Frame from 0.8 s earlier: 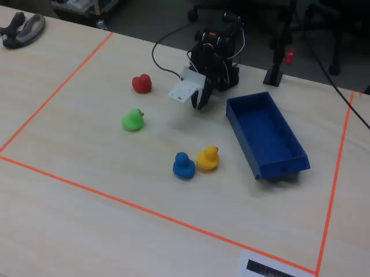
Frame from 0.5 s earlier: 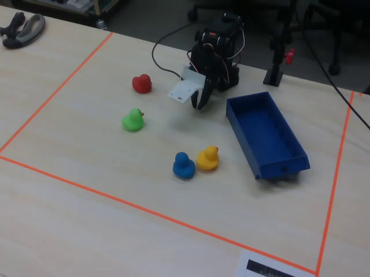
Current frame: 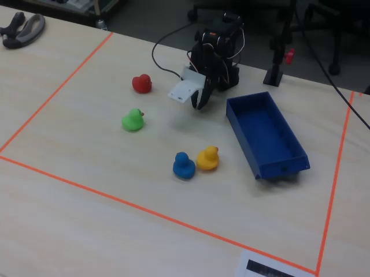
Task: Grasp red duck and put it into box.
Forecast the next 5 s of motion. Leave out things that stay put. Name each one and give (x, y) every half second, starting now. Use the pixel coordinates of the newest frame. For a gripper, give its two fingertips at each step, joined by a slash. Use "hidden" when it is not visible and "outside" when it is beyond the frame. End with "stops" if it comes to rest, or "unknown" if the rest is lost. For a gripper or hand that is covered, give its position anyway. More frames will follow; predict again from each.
gripper: (196, 109)/(197, 109) (196, 109)/(197, 109) (196, 109)/(197, 109) (196, 109)/(196, 109) (188, 100)/(188, 100) (142, 56)/(147, 65) (126, 34)/(128, 51) (133, 58)/(135, 74) (126, 62)/(128, 79) (129, 70)/(131, 87) (135, 75)/(138, 93)

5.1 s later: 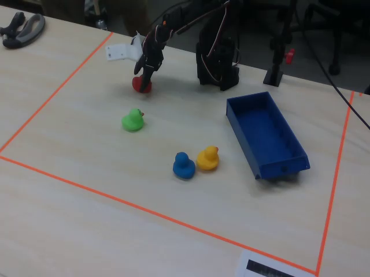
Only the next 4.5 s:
red rubber duck: (142, 84) (139, 82) (165, 78) (199, 72) (235, 93) (258, 115) (259, 123) stops
gripper: (135, 75)/(138, 93) (136, 78)/(137, 82) (137, 76)/(137, 78) (181, 67)/(183, 69) (242, 96)/(244, 97) (252, 118)/(259, 120) (216, 95)/(224, 96) (202, 105)/(202, 105) (200, 115)/(200, 115) (203, 111)/(205, 112)

